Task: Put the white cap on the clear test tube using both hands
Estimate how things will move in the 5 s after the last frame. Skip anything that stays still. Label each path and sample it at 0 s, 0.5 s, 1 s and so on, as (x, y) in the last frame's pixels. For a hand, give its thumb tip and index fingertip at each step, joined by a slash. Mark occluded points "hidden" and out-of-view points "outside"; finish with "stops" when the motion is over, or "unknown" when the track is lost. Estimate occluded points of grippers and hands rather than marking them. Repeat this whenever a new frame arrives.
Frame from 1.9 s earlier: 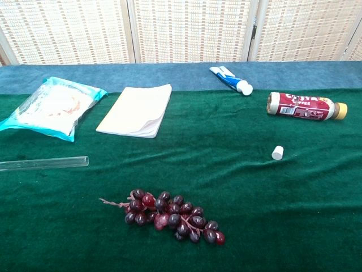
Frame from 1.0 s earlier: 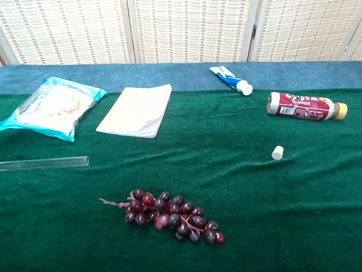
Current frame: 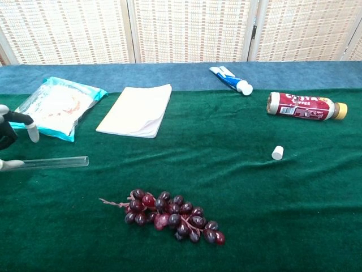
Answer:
clear test tube: (41, 164) (41, 164) (41, 164) (40, 165) (37, 160) (31, 146) (25, 143) (22, 143) (21, 145) stops
white cap: (278, 153) (278, 153) (278, 153) (278, 153) (278, 153) (278, 153) (278, 153) (278, 153) (279, 150) (283, 145) (286, 144)
left robot hand: (23, 163)/(36, 141) (36, 169)/(44, 152) (41, 171)/(46, 158) (41, 171)/(46, 162) (41, 166)/(46, 155) (36, 152)/(42, 141) (27, 150)/(34, 139) (23, 151)/(30, 140) (21, 153)/(28, 142) (21, 154)/(28, 143) (24, 154)/(31, 143)
right robot hand: outside outside outside outside outside outside (350, 156)/(304, 137) (331, 168)/(288, 149) (316, 169)/(277, 151) (319, 159)/(281, 142) (328, 137)/(291, 119)

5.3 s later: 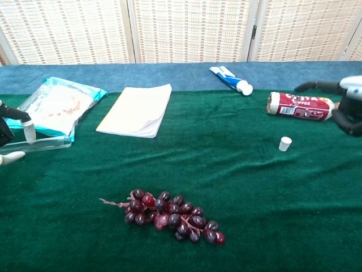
clear test tube: (23, 146) (21, 148) (20, 149) (19, 149) (19, 150) (18, 151) (24, 144) (55, 122) (95, 105) (114, 108) (123, 111)
white cap: (285, 144) (285, 144) (285, 144) (285, 144) (285, 144) (284, 144) (278, 133) (248, 89) (199, 48) (169, 46) (155, 51)
left robot hand: (25, 154)/(32, 142) (22, 155)/(28, 145) (20, 156)/(27, 145) (20, 157)/(27, 146) (20, 158)/(26, 147) (19, 159)/(25, 148) (25, 151)/(31, 141) (55, 128)/(61, 118) (93, 113)/(99, 104) (111, 116)/(116, 106) (120, 120)/(125, 110)
right robot hand: (333, 112)/(295, 90) (318, 137)/(302, 98) (320, 147)/(298, 120) (302, 147)/(285, 131) (292, 145)/(283, 137) (289, 144)/(282, 139) (283, 132)/(275, 126) (255, 89)/(245, 81) (207, 46)/(196, 36) (176, 44)/(165, 33) (162, 49)/(151, 38)

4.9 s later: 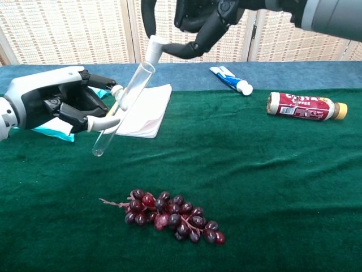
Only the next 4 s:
clear test tube: (123, 111) (124, 111) (124, 113) (119, 116) (114, 116) (105, 117) (105, 133) (112, 149) (116, 157)
white cap: (156, 50) (153, 55) (148, 61) (149, 69) (148, 74) (140, 95) (145, 135) (153, 157) (158, 166)
left robot hand: (119, 120)/(124, 109) (122, 119)/(127, 109) (125, 118)/(129, 108) (124, 117)/(128, 107) (120, 117)/(124, 108) (110, 122)/(115, 114) (110, 141)/(114, 132) (117, 152)/(126, 141) (122, 156)/(138, 141)
right robot hand: (163, 48)/(152, 37) (160, 53)/(148, 43) (156, 60)/(144, 50) (157, 69)/(146, 60) (162, 64)/(140, 39) (195, 38)/(158, 2) (247, 29)/(218, 0) (272, 34)/(247, 0) (286, 33)/(263, 0)

